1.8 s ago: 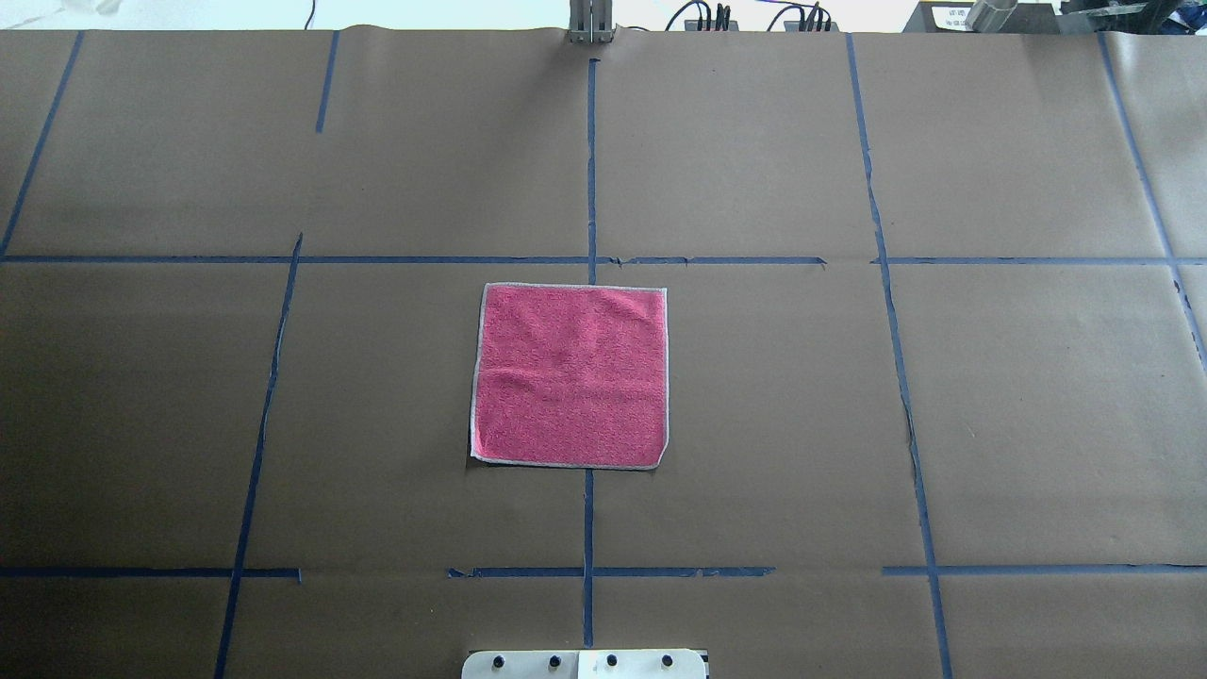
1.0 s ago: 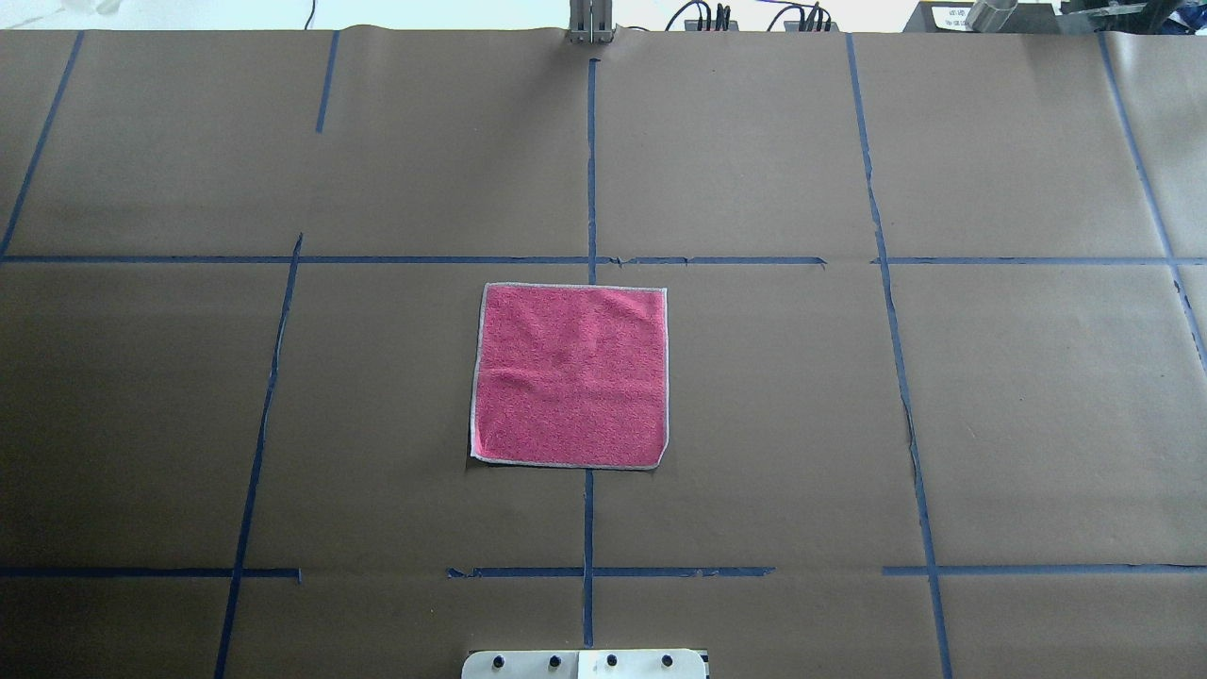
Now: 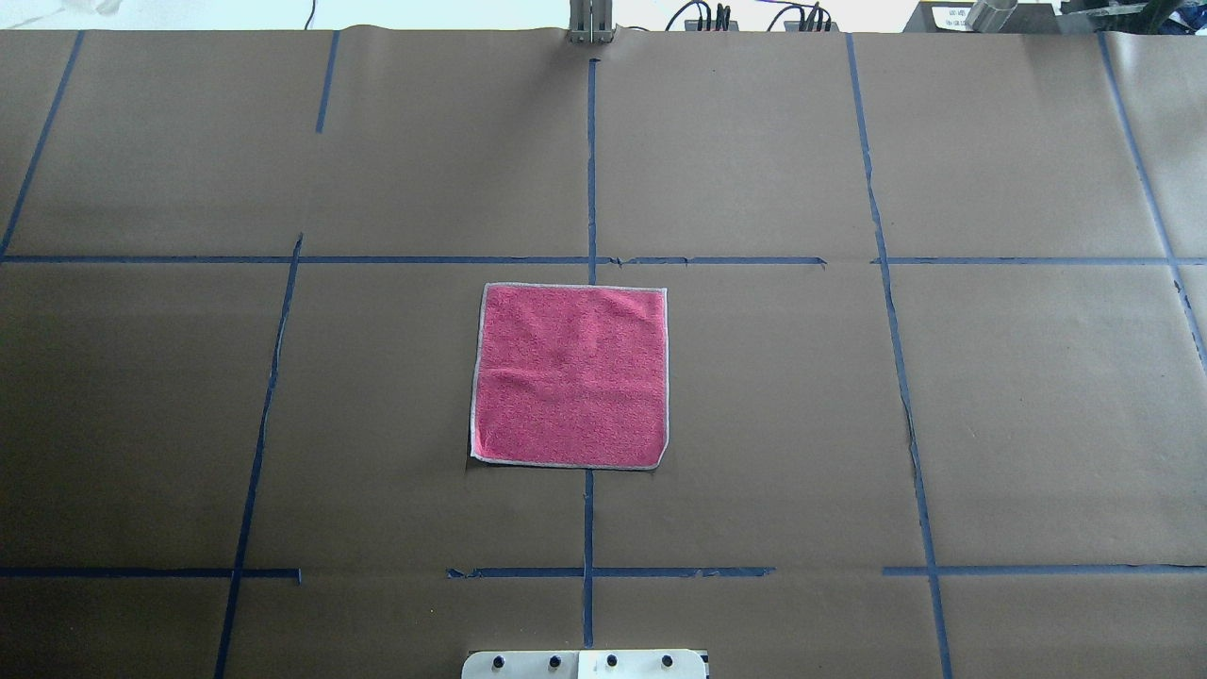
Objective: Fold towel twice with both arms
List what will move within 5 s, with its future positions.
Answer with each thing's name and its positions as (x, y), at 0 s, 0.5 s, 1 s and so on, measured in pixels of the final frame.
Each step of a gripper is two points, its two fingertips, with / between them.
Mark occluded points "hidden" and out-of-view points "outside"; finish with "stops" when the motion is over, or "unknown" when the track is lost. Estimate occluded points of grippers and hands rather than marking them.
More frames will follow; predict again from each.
robot's left gripper: outside (120, 295)/(203, 281) (341, 386)/(419, 364) (438, 446)/(505, 421) (447, 451)/(504, 430) (464, 447)/(484, 439) (476, 443)/(476, 442) (473, 434)/(474, 434) stops
robot's right gripper: outside outside (1138, 206)/outside (1045, 207)/(1114, 226) (993, 211)/(1062, 232) (956, 214)/(1026, 236) (891, 237)/(962, 258) (765, 319)/(835, 342) (664, 412)/(732, 441) (640, 444)/(705, 475) (634, 447)/(688, 473)

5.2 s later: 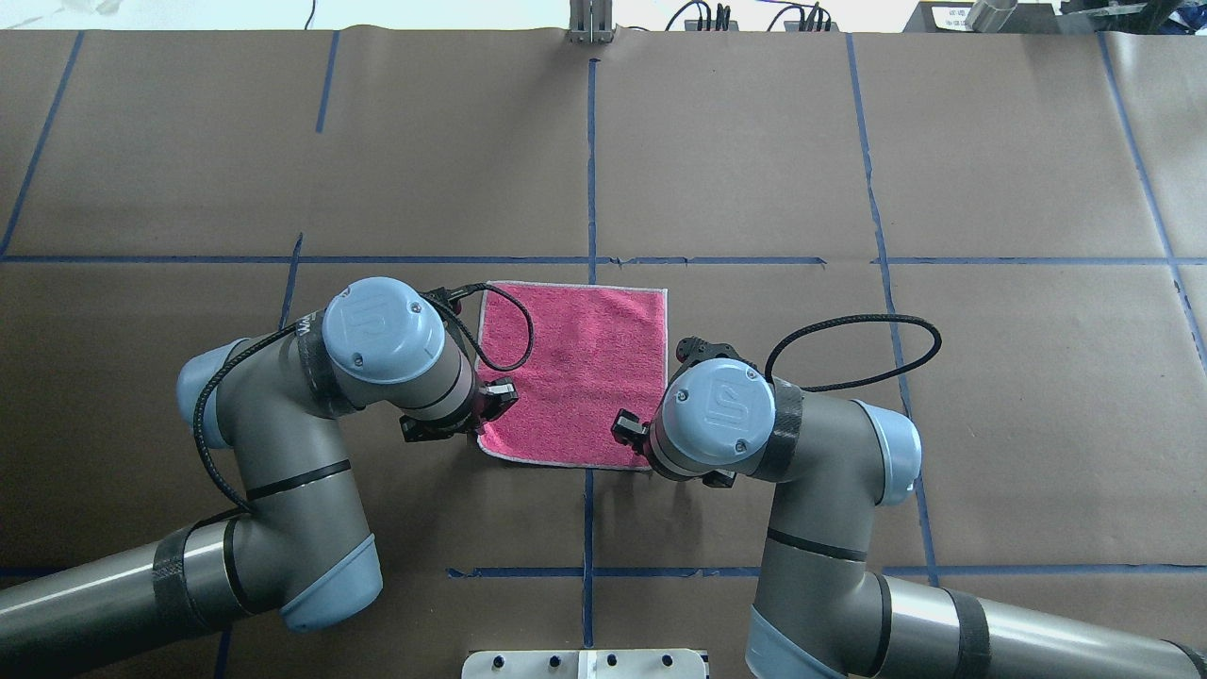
pink and grey towel: (571, 375) (571, 375) (571, 375) (571, 343) (573, 336) (575, 330) (578, 319) (584, 305) stops
robot's left gripper: (478, 430)/(478, 430) (477, 430)/(478, 430) (474, 419)/(475, 419) (474, 377)/(474, 376) (486, 354)/(486, 353) (488, 331)/(488, 330) (485, 303)/(486, 302) (475, 278)/(497, 266) (452, 270)/(510, 236) (475, 302)/(531, 259) (499, 352)/(540, 318)
robot's right gripper: (639, 450)/(684, 472) (656, 460)/(665, 464) (661, 442)/(662, 442) (670, 392)/(670, 392) (668, 342)/(668, 342) (662, 306)/(662, 307) (662, 279)/(662, 279) (657, 231)/(673, 242) (661, 178)/(715, 214) (699, 153)/(759, 184) (751, 142)/(819, 165)

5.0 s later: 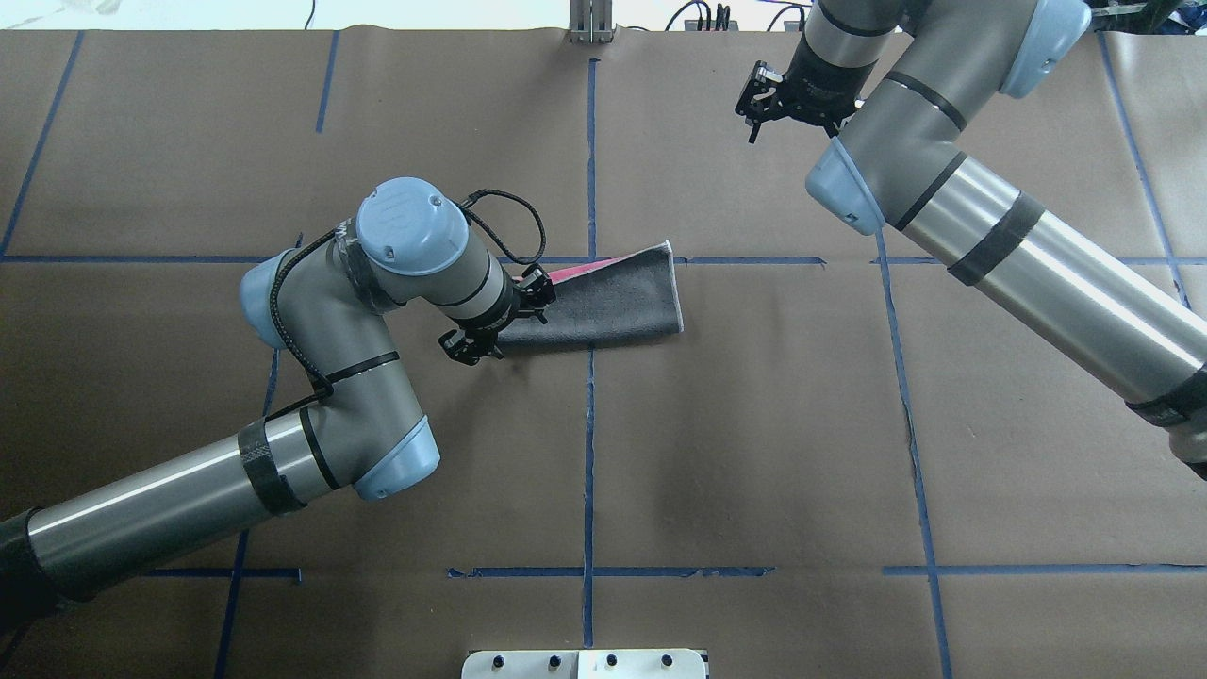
pink and grey towel: (586, 302) (586, 302) (586, 302) (587, 300) (588, 299) (594, 297) (613, 294) (639, 292) stops
robot's left gripper: (499, 352)/(540, 318) (497, 358)/(532, 330) (482, 347)/(512, 323) (487, 349)/(513, 328) (496, 347)/(509, 337) (506, 327)/(507, 327) (566, 300)/(567, 299) (645, 274)/(646, 273) (680, 275)/(681, 274) (689, 285)/(715, 266) (646, 271)/(702, 228)
robot's right gripper: (751, 142)/(819, 165) (768, 141)/(838, 161) (771, 141)/(842, 162) (774, 144)/(845, 164) (775, 143)/(845, 164) (785, 145)/(855, 166) (843, 170)/(917, 189) (936, 201)/(1013, 213) (957, 207)/(1034, 218) (959, 209)/(1037, 219) (982, 220)/(1059, 226)

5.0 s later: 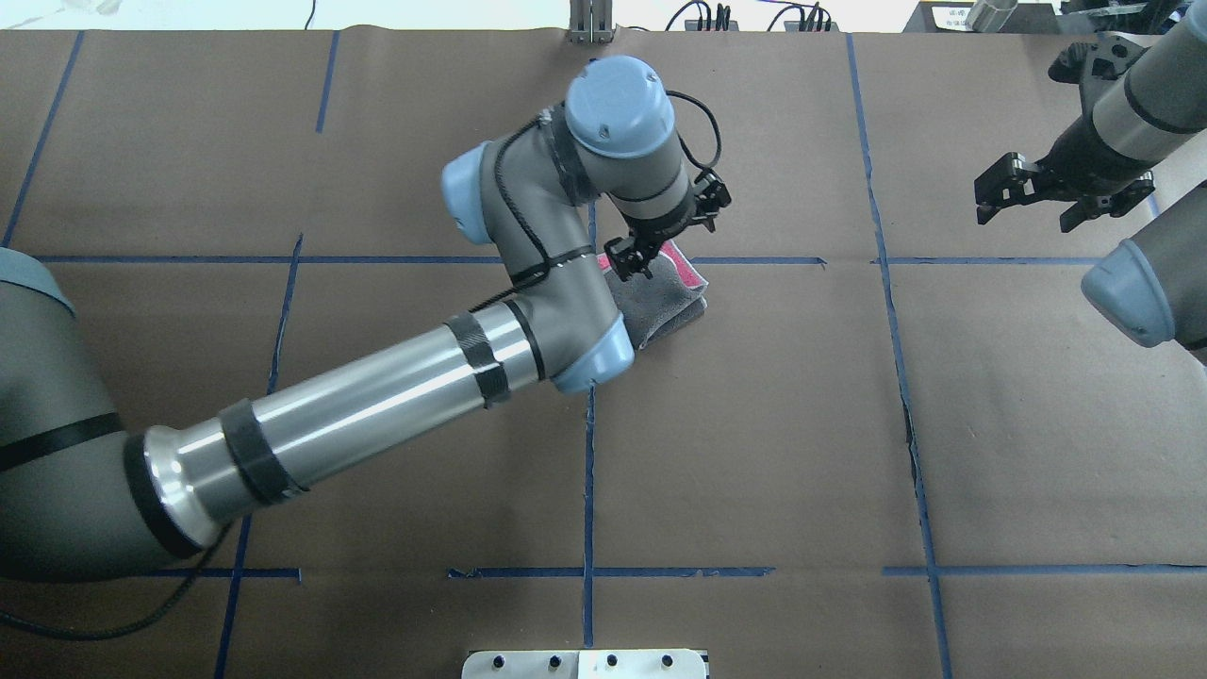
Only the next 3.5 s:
robot's left gripper: (646, 271)/(702, 228) (486, 253)/(552, 215) (216, 250)/(296, 235) outside outside outside outside outside
robot's right gripper: (982, 220)/(1059, 226) (1067, 230)/(1145, 221) (1192, 241)/outside outside outside stops

